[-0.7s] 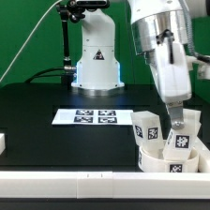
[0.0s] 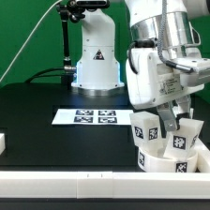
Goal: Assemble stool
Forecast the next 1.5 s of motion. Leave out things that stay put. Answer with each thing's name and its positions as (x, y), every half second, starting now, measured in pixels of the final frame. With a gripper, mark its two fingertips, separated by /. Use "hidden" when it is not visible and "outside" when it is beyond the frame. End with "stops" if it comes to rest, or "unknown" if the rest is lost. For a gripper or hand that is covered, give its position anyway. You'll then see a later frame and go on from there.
white stool leg: (183, 139) (185, 139) (190, 138) (189, 140)
white stool leg: (180, 127) (176, 125) (170, 124) (171, 127)
gripper: (183, 125)/(175, 129) (188, 124)/(176, 129) (192, 123)/(180, 128) (200, 112)/(179, 121)

